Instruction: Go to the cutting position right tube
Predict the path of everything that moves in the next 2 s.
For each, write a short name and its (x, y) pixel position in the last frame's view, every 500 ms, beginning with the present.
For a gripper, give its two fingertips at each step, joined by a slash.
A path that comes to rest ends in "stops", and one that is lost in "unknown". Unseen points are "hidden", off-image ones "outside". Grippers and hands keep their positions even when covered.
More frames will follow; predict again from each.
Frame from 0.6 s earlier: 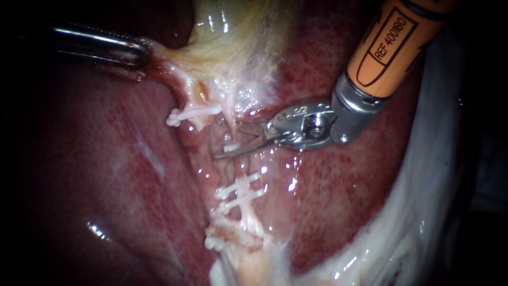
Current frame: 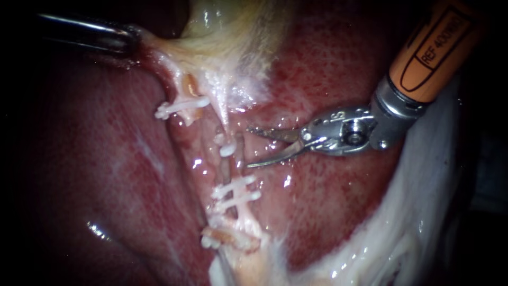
right gripper: (248, 130)/(245, 166) (236, 156)/(228, 188) (216, 161)/(215, 191) (197, 166)/(203, 195) (178, 171)/(190, 198)

